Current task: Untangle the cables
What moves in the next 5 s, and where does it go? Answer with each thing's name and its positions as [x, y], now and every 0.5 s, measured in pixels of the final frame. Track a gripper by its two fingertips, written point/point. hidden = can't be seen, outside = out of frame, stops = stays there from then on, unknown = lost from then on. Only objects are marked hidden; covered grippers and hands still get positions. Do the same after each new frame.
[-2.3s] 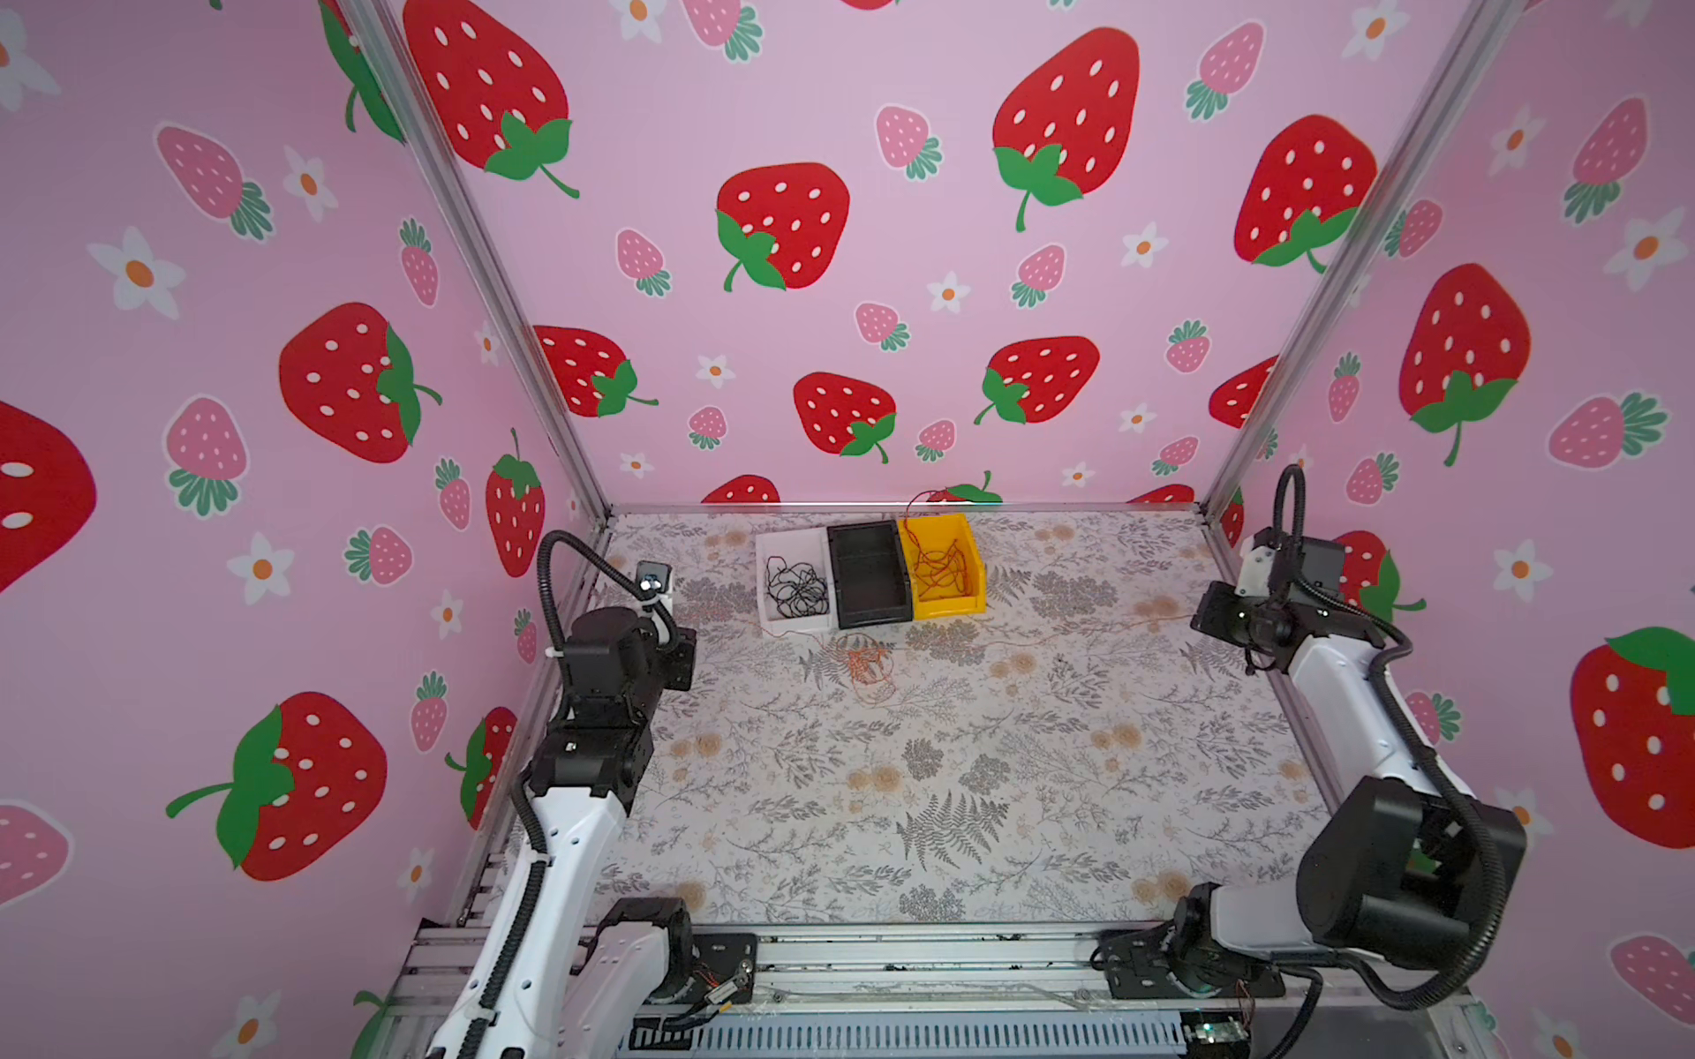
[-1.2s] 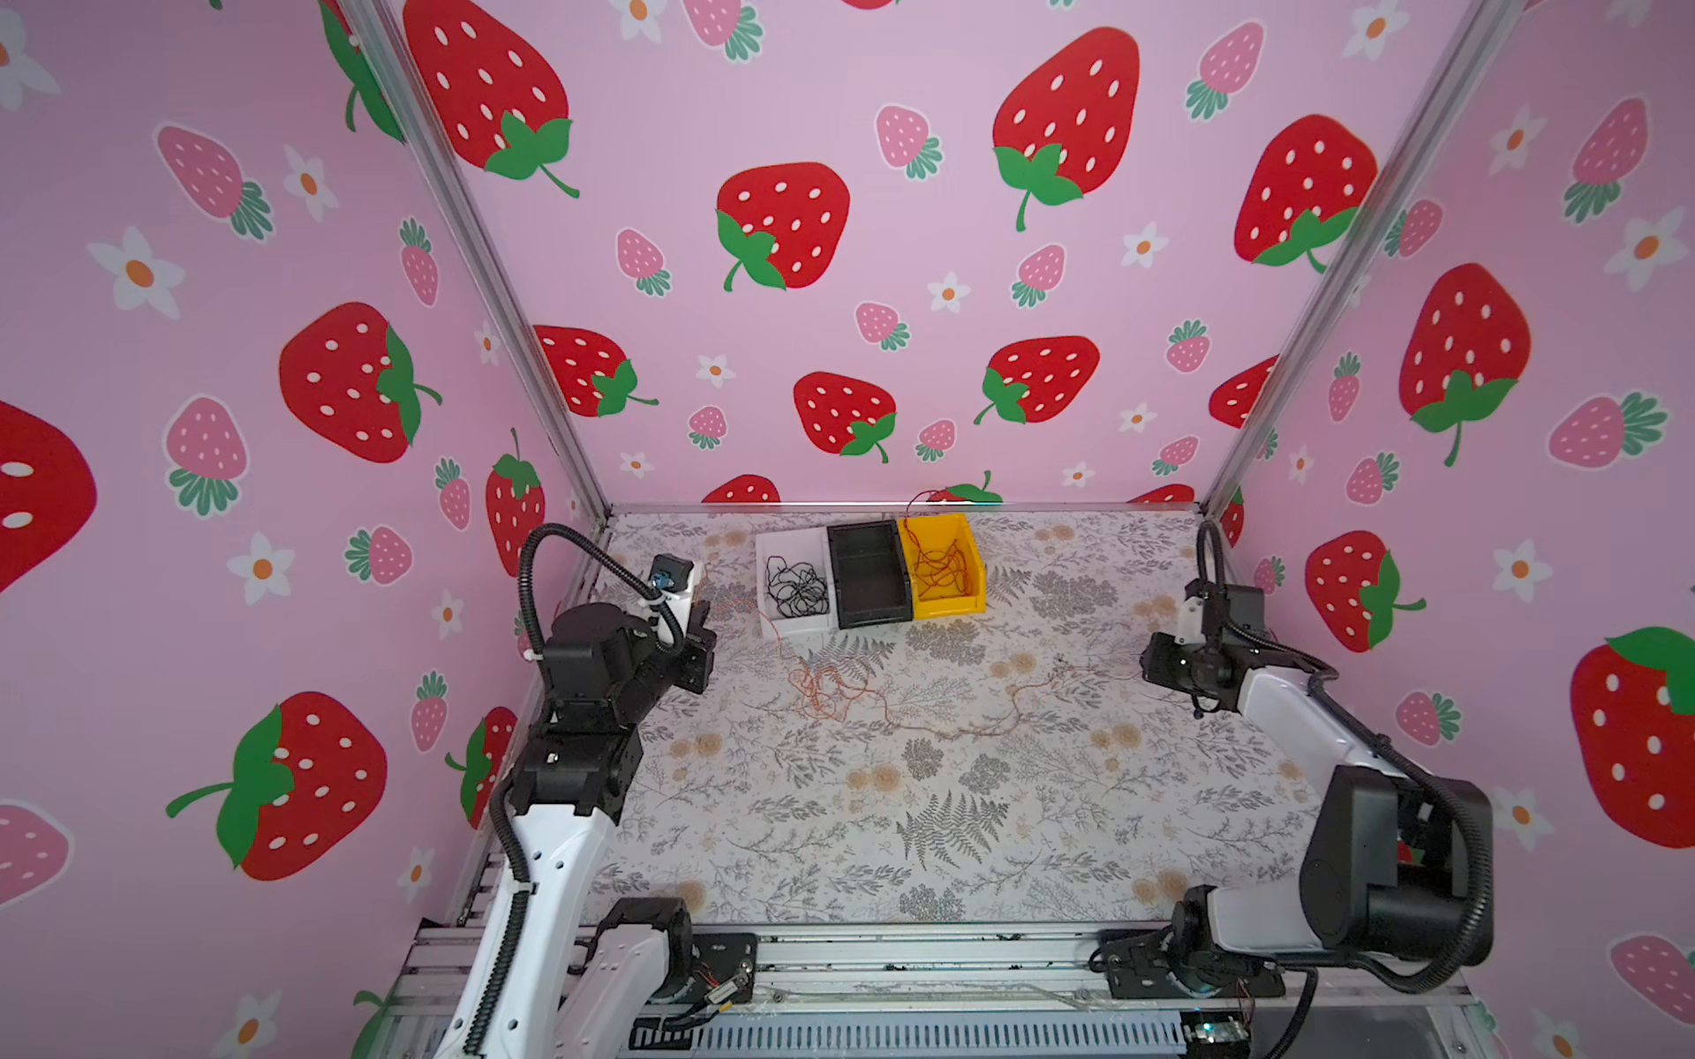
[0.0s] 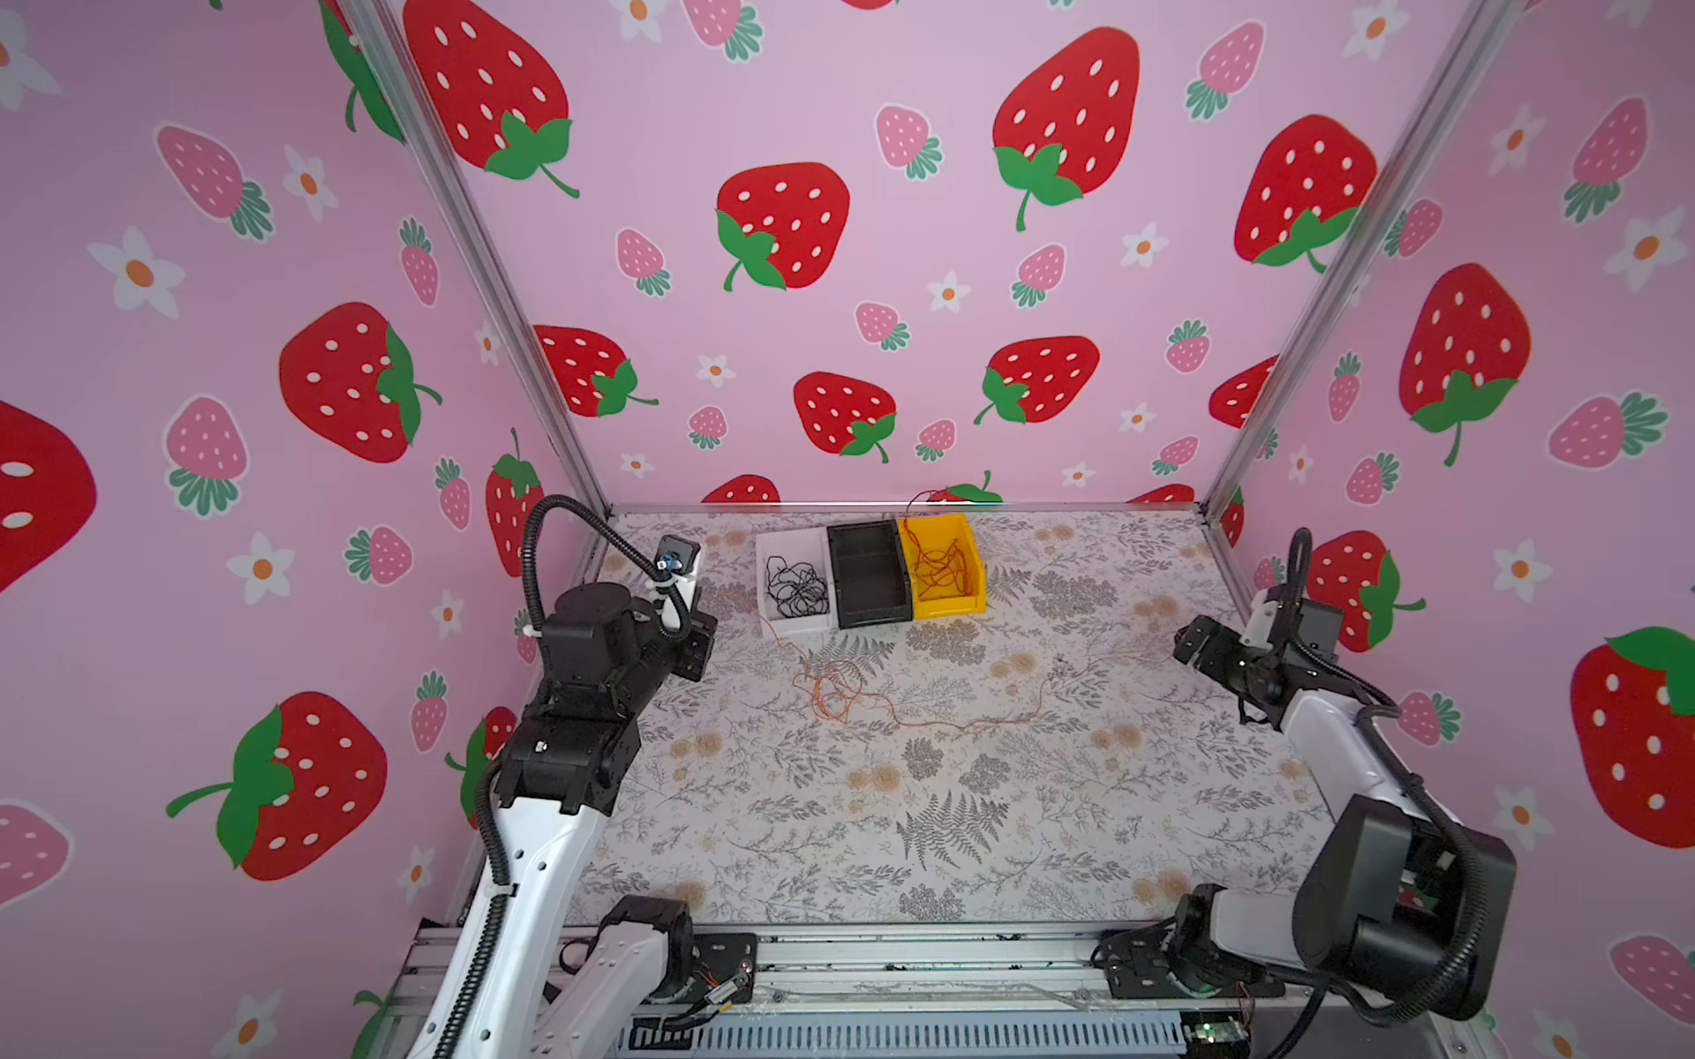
orange cable: [922, 707] [909, 691] [902, 687] [900, 698] [878, 699] [881, 714] stops
orange cable: [832, 691] [819, 685] [817, 681] [834, 684] [845, 688] [844, 708] [849, 724] [858, 724] stops
robot's left gripper: [699, 590]/[699, 590] [661, 596]/[662, 596] [652, 595]/[652, 595] [763, 599]/[764, 599] [779, 604]/[779, 604] [748, 626]/[771, 640] [836, 648]/[858, 678] [931, 654]/[948, 687] [963, 656]/[964, 657] [956, 668]/[956, 669] [988, 655]/[1005, 687]
robot's right gripper: [1179, 635]/[1232, 672] [1204, 632]/[1242, 676] [1217, 639]/[1263, 683] [1068, 633]/[1117, 638] [999, 673]/[1037, 668] [990, 651]/[1024, 647] [986, 640]/[1017, 637] [974, 635]/[1002, 629] [975, 630]/[1000, 622] [1057, 575]/[1086, 575] [1101, 577]/[1149, 588]

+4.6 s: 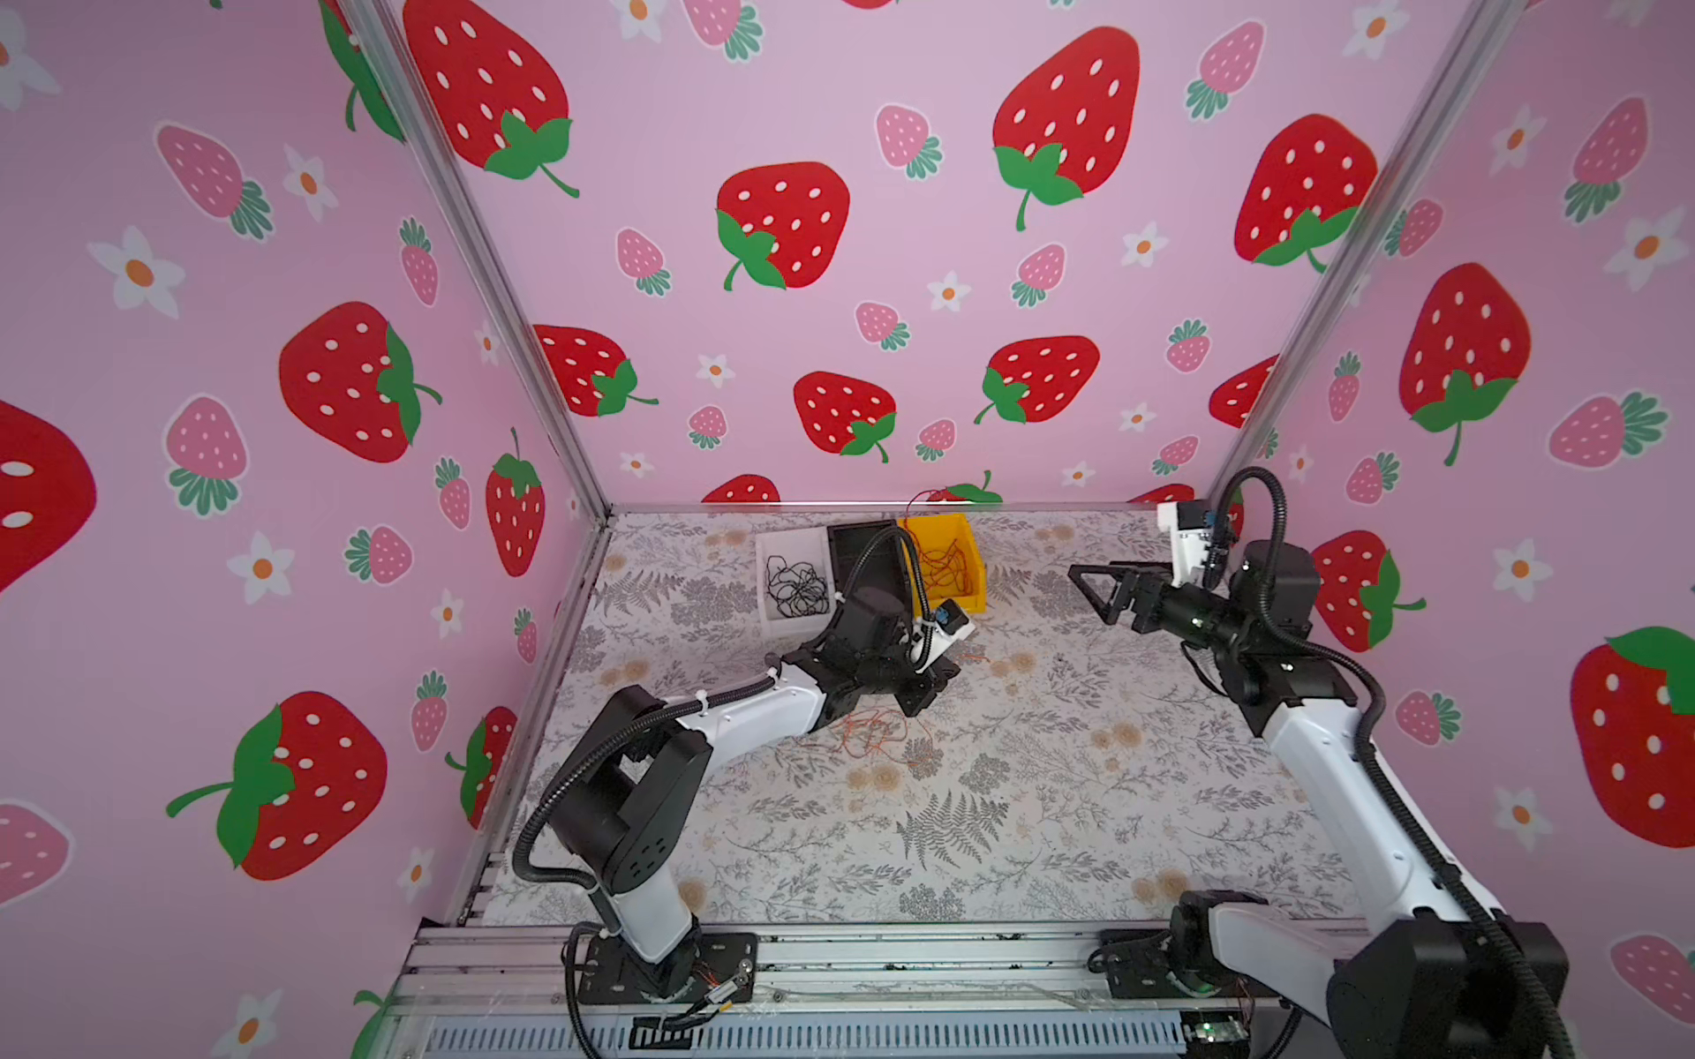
orange cable: [879, 725] [881, 725] [882, 723] [880, 725] [879, 725] [879, 725] [879, 725] [881, 726] [892, 715] [921, 684] [1026, 667]
orange cable: [863, 728] [863, 728] [849, 724] [841, 723] [840, 723] [840, 721] [840, 720] [841, 721] [817, 709] [754, 675] [709, 671]
robot's left gripper: [959, 671]/[959, 671] [984, 643]/[1010, 690] [839, 597]/[899, 627] [746, 679]/[797, 671] [736, 698]/[781, 685] [742, 703]/[789, 689] [777, 697]/[821, 688] [810, 700]/[827, 697] [787, 661]/[787, 661] [688, 621]/[689, 621] [645, 629]/[646, 629]
robot's right gripper: [1071, 568]/[1105, 571] [1101, 585]/[1152, 594] [975, 673]/[1014, 654] [899, 766]/[924, 734] [879, 767]/[895, 742] [888, 771]/[895, 758] [897, 775]/[910, 752] [901, 764]/[906, 755] [941, 741]/[943, 738] [1005, 687]/[1006, 687] [1068, 662]/[1068, 662]

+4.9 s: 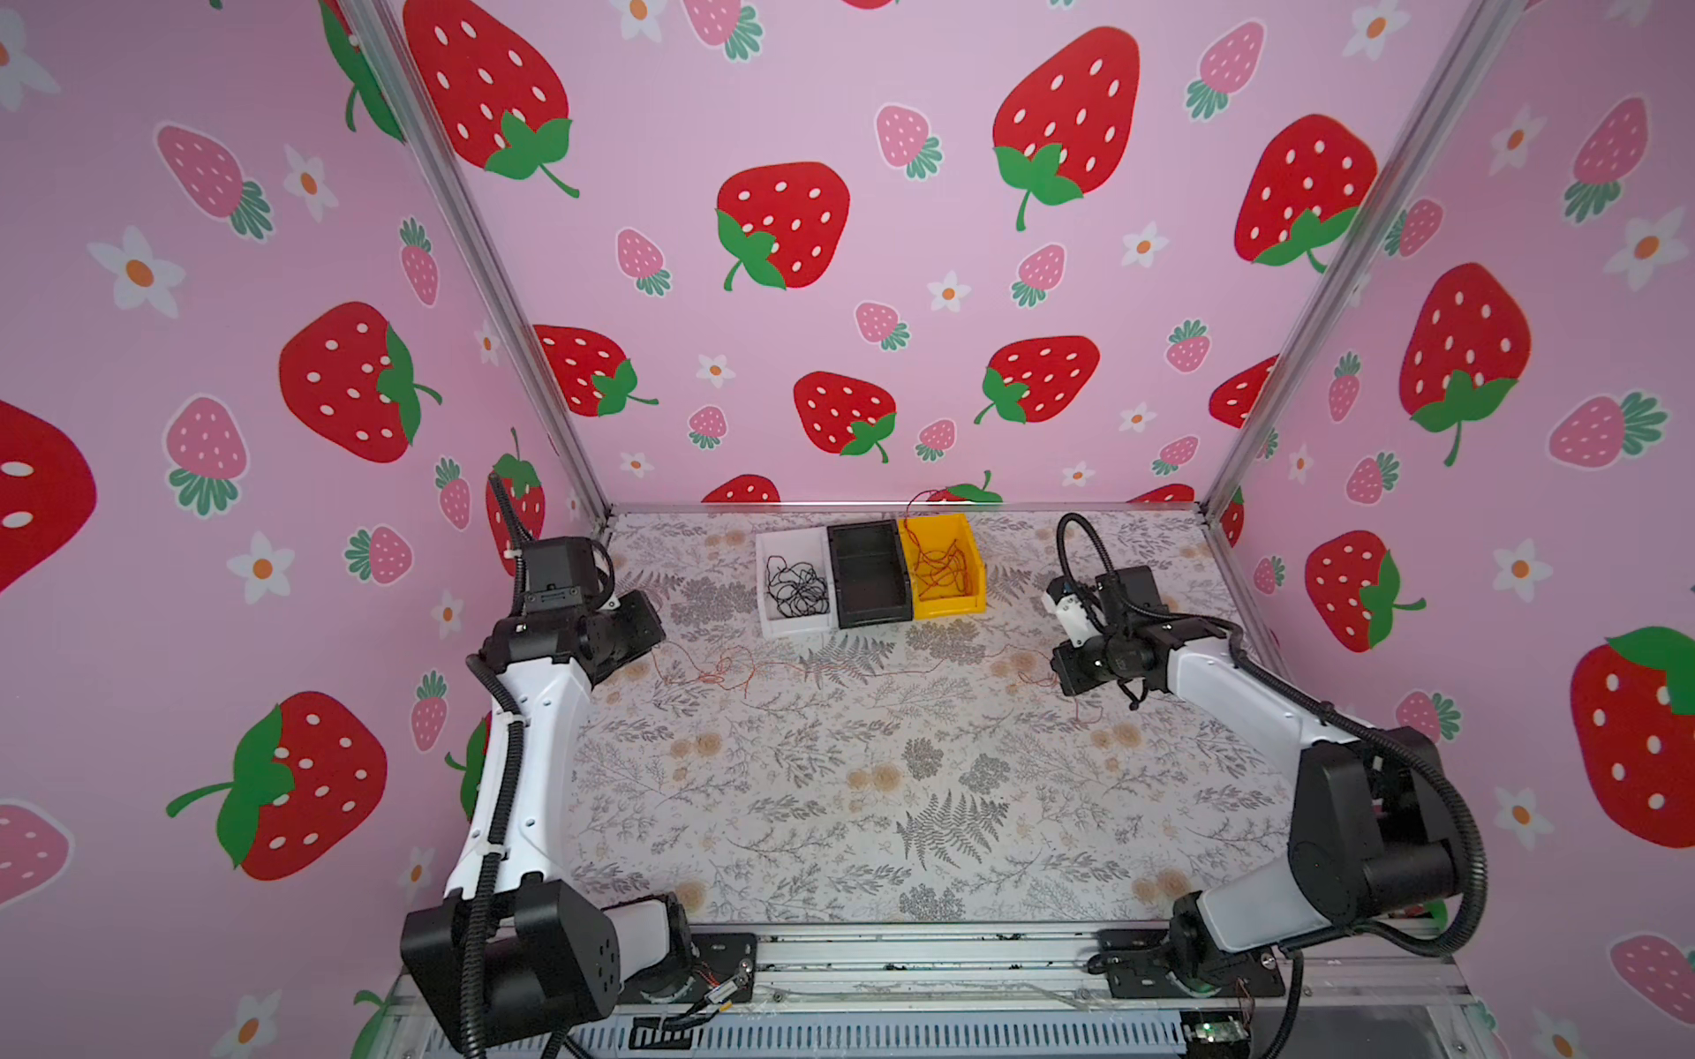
orange cable: [1001, 667] [1114, 665] [1054, 666] [968, 610] [898, 552] [876, 554] [866, 556] [866, 575] stops
orange cable: [720, 672] [671, 667] [729, 696] [782, 734] [790, 744] [795, 744] [795, 744] [803, 733] [833, 694] [866, 651] [869, 647]
robot's left gripper: [647, 629]/[648, 629] [644, 629]/[644, 629] [700, 649]/[700, 648] [763, 690]/[763, 690] [775, 700]/[776, 700] [785, 700]/[785, 700] [784, 699]/[785, 699] [786, 694]/[787, 694] [814, 648]/[815, 648] [854, 614]/[854, 614] [861, 618]/[861, 618]
robot's right gripper: [1052, 667]/[1052, 667] [1127, 650]/[1127, 650] [1076, 627]/[1076, 627] [1001, 567]/[1001, 567] [934, 493]/[934, 493] [893, 493]/[893, 493] [882, 517]/[882, 517] [879, 534]/[910, 512] [882, 654]/[904, 625] [869, 674]/[884, 650] [886, 647]/[907, 618]

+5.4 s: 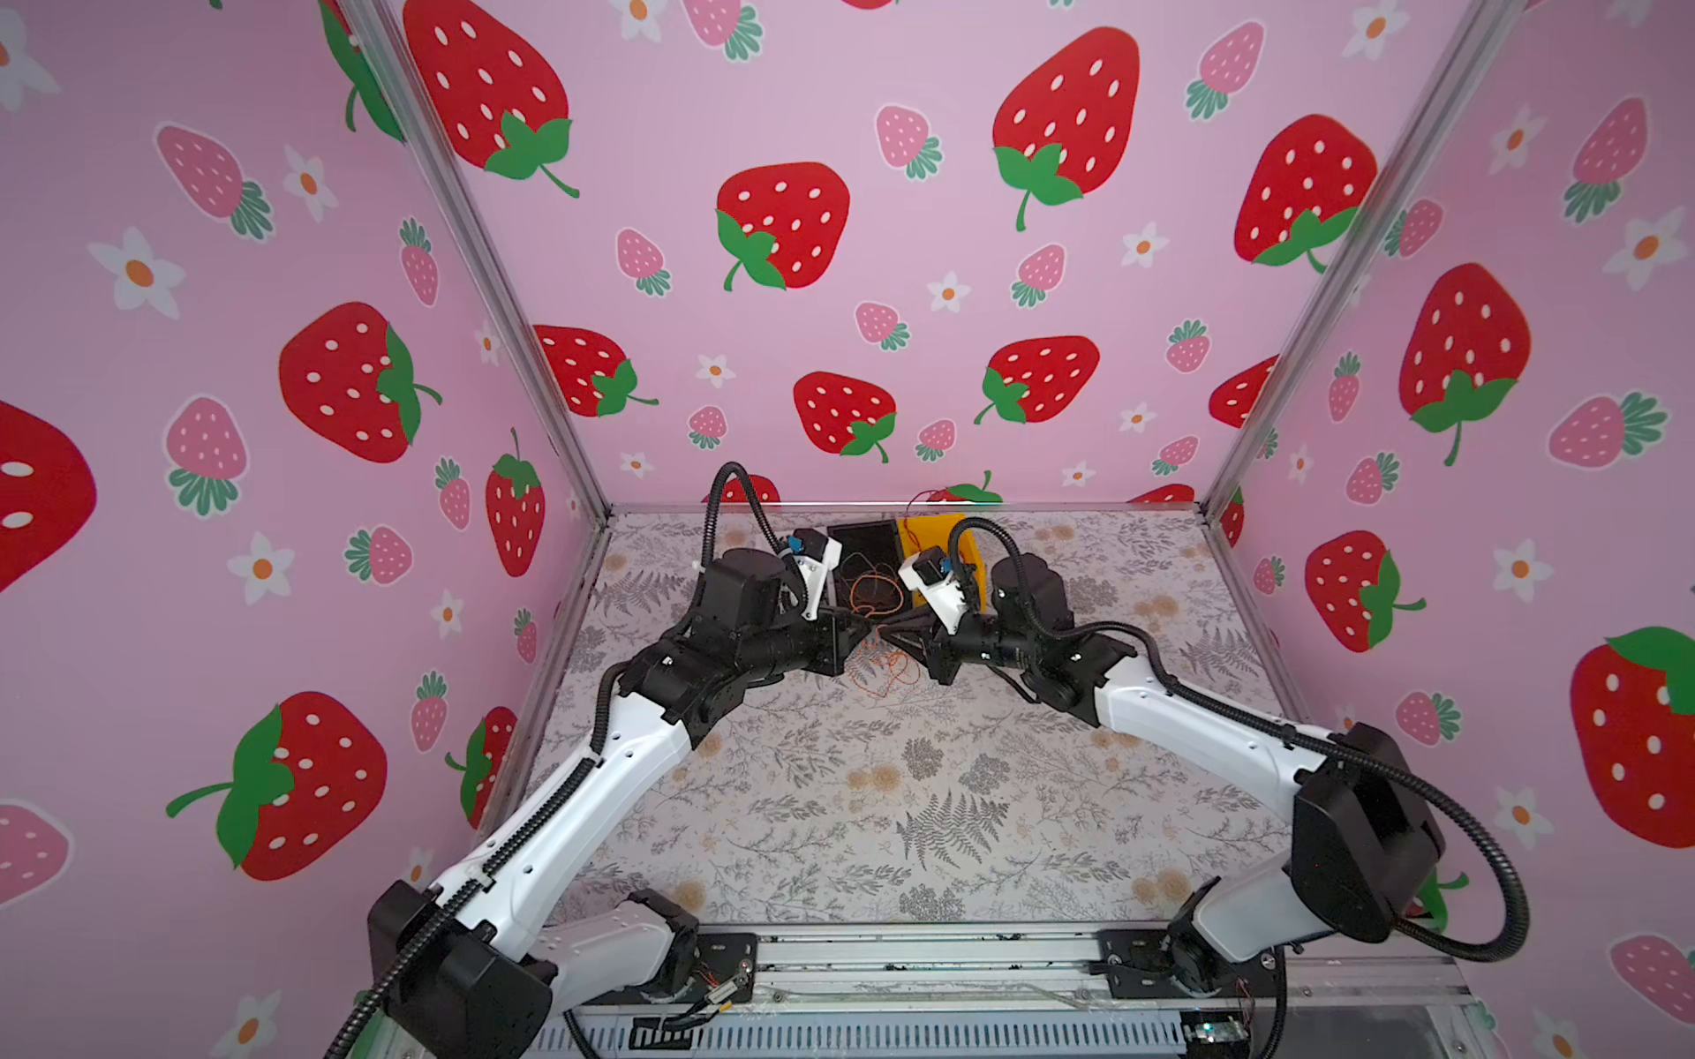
orange cable: [879, 630] [885, 643] [895, 650] [876, 604] [863, 592] [865, 584] [880, 568] [896, 544] [895, 552] [875, 566] [878, 559]
robot's left gripper: [870, 624]/[870, 624] [812, 606]/[857, 612] [817, 665]/[851, 671] [836, 654]/[878, 702] [815, 624]/[865, 680] [845, 638]/[857, 654] [845, 642]/[846, 642] [794, 642]/[795, 642] [797, 645]/[797, 645] [839, 565]/[839, 565] [859, 536]/[860, 536]
robot's right gripper: [880, 632]/[884, 627] [888, 607]/[889, 607] [891, 571]/[891, 570] [870, 515]/[870, 515] [862, 506]/[862, 506] [862, 501]/[862, 501] [906, 461]/[906, 460] [1015, 407]/[1015, 407] [1019, 424]/[1019, 424] [950, 472]/[950, 471] [952, 495]/[952, 495]

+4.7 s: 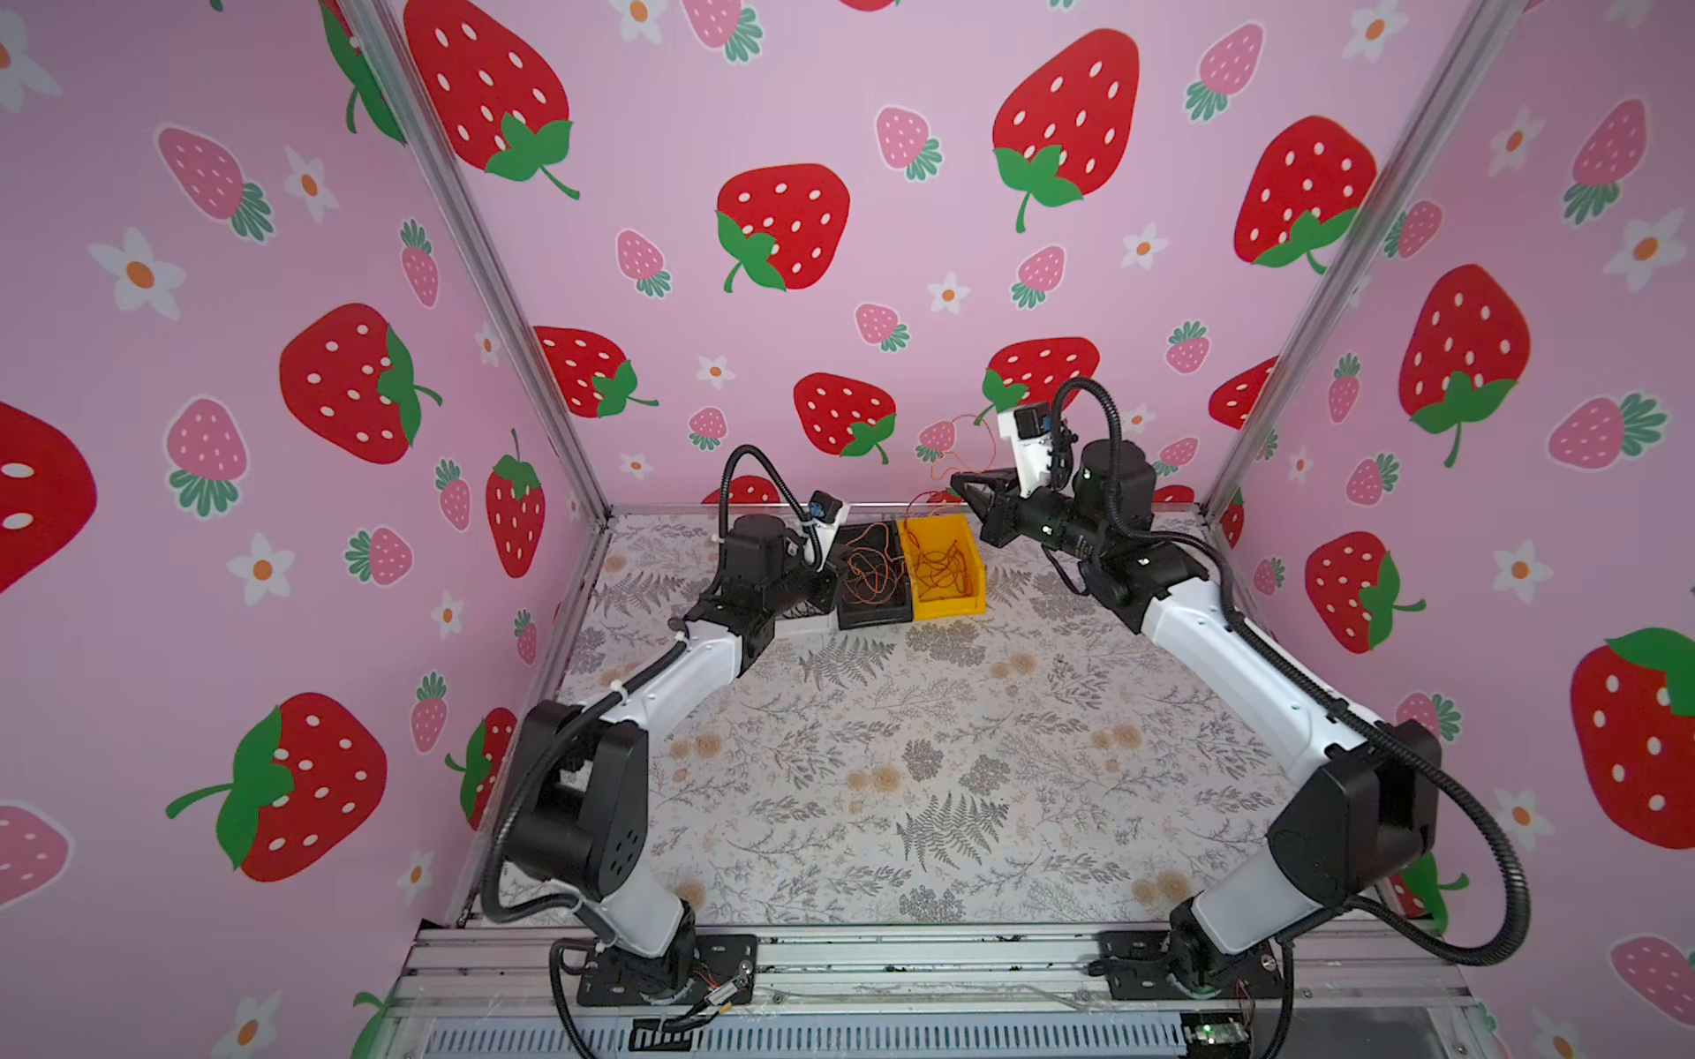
robot's left gripper: [850, 549]/[850, 549] [868, 542]/[868, 542] [830, 537]/[868, 553] [756, 550]/[819, 561] [718, 599]/[785, 605] [719, 614]/[784, 621] [717, 623]/[782, 629] [716, 628]/[781, 632] [711, 633]/[776, 636] stops
robot's right gripper: [953, 477]/[954, 477] [949, 504]/[949, 504] [934, 504]/[935, 504] [889, 505]/[889, 505] [865, 520]/[865, 520] [870, 550]/[871, 550] [862, 566]/[888, 559] [867, 541]/[896, 532] [891, 602]/[907, 598] [876, 602]/[888, 599] [863, 575]/[871, 573]

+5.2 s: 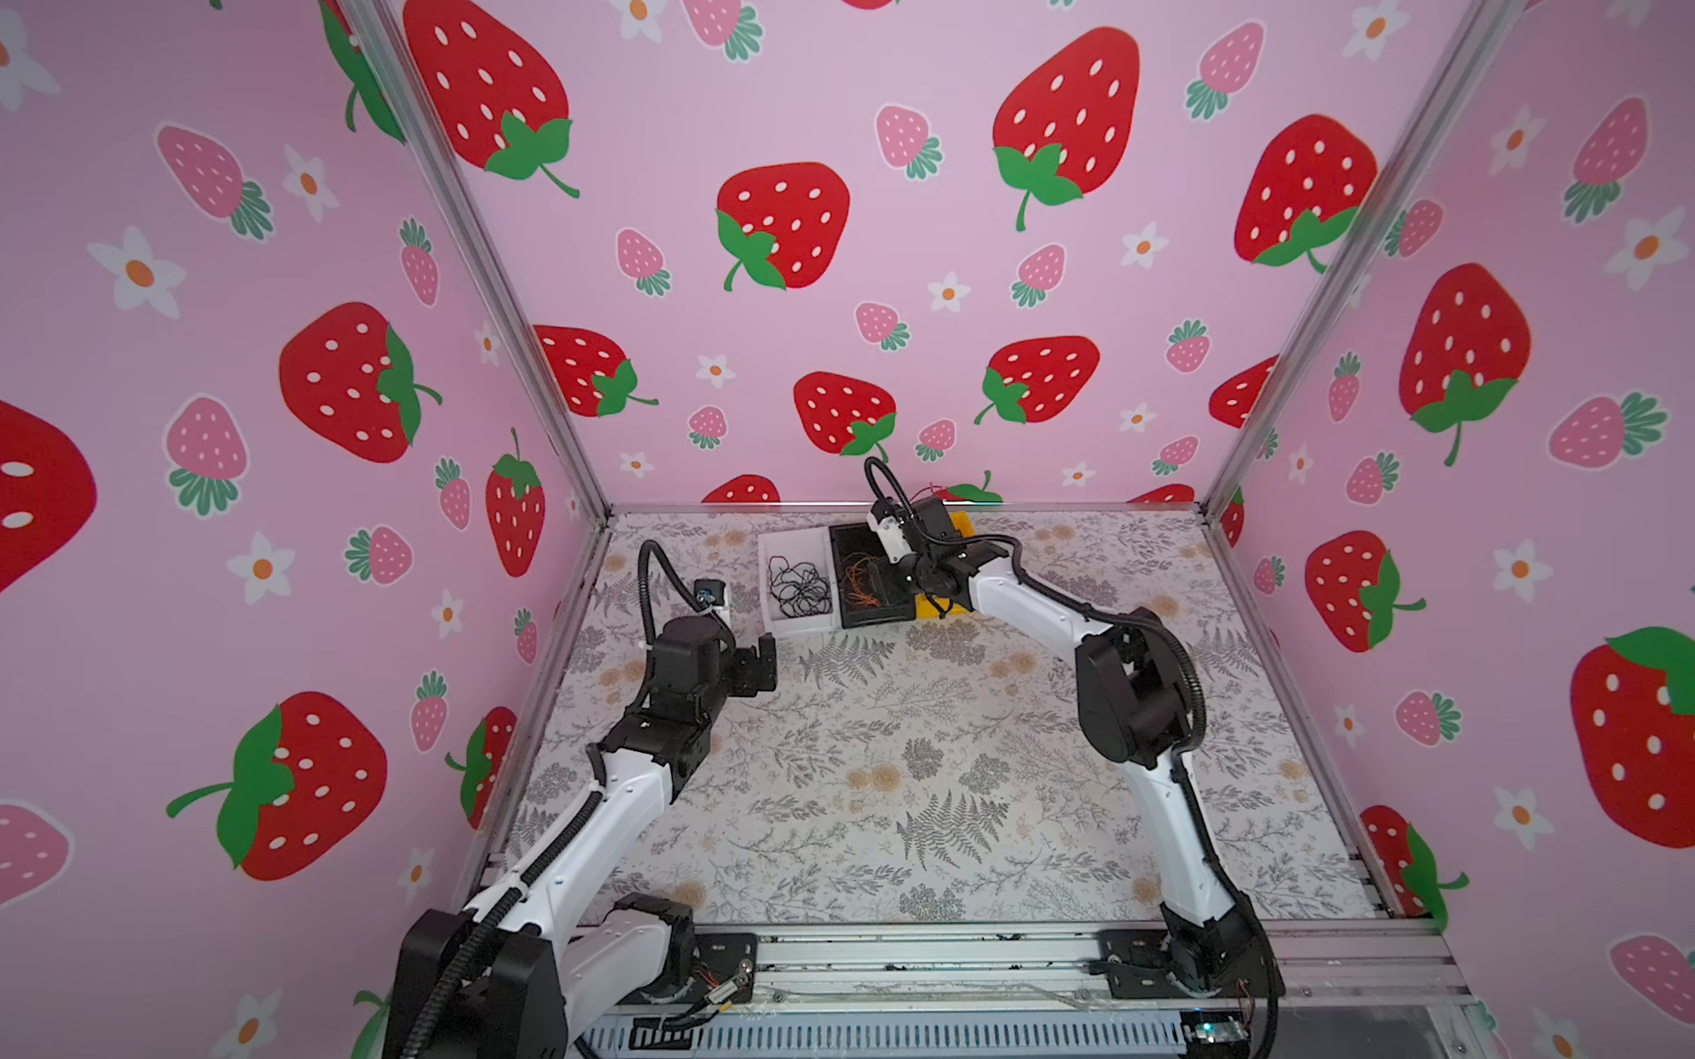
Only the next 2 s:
robot's left gripper: [702, 634]/[768, 637] [673, 644]/[741, 641] [656, 673]/[723, 668] [658, 670]/[719, 661] [682, 653]/[742, 651]
robot's right gripper: [861, 579]/[884, 572] [927, 577]/[970, 558] [1117, 669]/[1186, 677] [1104, 665]/[1169, 665] [1109, 640]/[1174, 642]

